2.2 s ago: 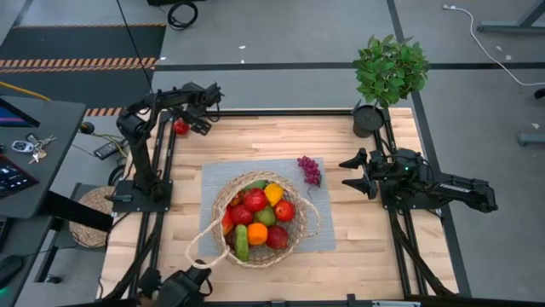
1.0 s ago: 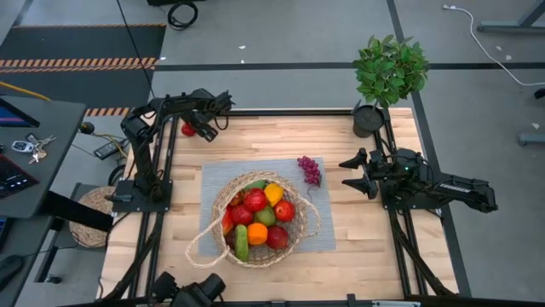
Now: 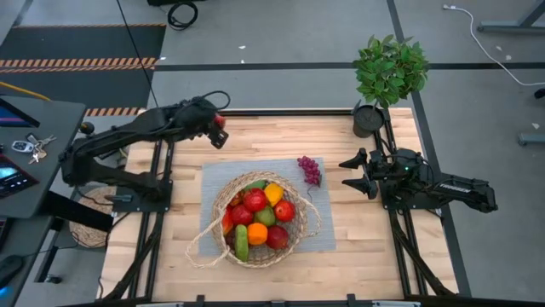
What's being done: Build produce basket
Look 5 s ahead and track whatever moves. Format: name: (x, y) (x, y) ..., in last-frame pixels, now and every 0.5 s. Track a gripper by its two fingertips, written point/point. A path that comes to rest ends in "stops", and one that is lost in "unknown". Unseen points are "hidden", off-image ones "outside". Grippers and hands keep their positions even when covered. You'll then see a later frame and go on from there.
red-yellow apple: (216, 123) (226, 137) (237, 150) (245, 164) (251, 179) (257, 193) (261, 207) (265, 217) (263, 211) hidden (242, 218)
robot's left gripper: (210, 116)/(220, 125) (228, 126)/(235, 137) (240, 144)/(240, 161) (245, 155)/(240, 171) (254, 172)/(247, 185) (258, 182)/(251, 199) (258, 192)/(257, 208) (264, 208)/(264, 223) (262, 200)/(264, 216) (255, 212)/(252, 231) (257, 200)/(256, 224)

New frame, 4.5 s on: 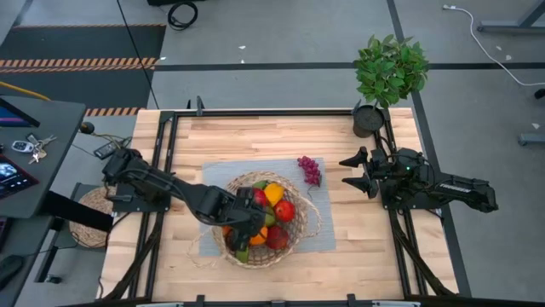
red-yellow apple: hidden (242, 218) (237, 224) (232, 224) stops
robot's left gripper: (255, 212)/(252, 231) (257, 200)/(256, 224) (231, 199)/(230, 222) (216, 185)/(212, 206) (212, 187)/(209, 206) (213, 174)/(213, 191) (219, 169)/(219, 185) stops
robot's right gripper: (342, 179)/(339, 163) (342, 179)/(339, 163) (342, 179)/(339, 163) (342, 179)/(339, 163) (342, 179)/(339, 162) (341, 153)/(349, 137) (342, 154)/(347, 140) (342, 158)/(343, 145) (331, 151)/(339, 137) (321, 155)/(329, 138) (307, 162)/(317, 146)

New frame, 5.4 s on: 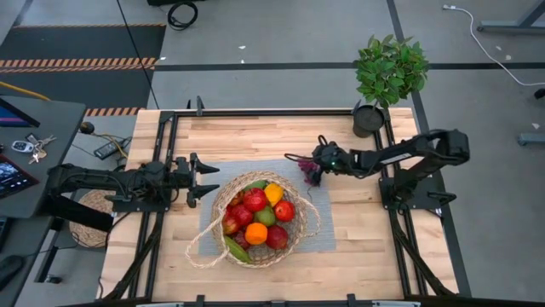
purple grape bunch: (310, 171) (311, 171) (308, 166) (310, 151) (321, 144) (309, 160) (275, 182) (250, 204) (246, 217) (253, 219) (255, 220)
robot's right gripper: (302, 167)/(312, 153) (303, 169)/(311, 158) (302, 163)/(307, 156) (304, 148)/(308, 141) (323, 136)/(323, 126) (312, 154)/(309, 142) (270, 181)/(268, 168) (249, 206)/(246, 193) (247, 222)/(244, 210) (248, 214)/(245, 194) (270, 196)/(268, 171)

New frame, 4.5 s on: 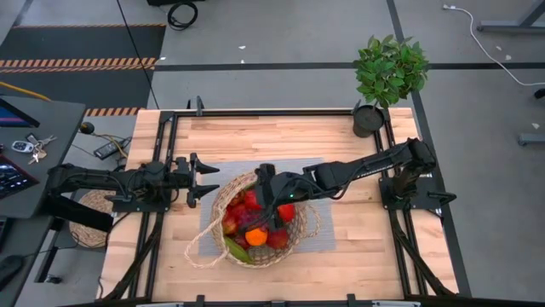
robot's right gripper: (248, 214)/(245, 194) (270, 196)/(268, 171) (308, 191)/(303, 166) (332, 185)/(327, 164) (338, 187)/(333, 170) (344, 182)/(340, 171) stops

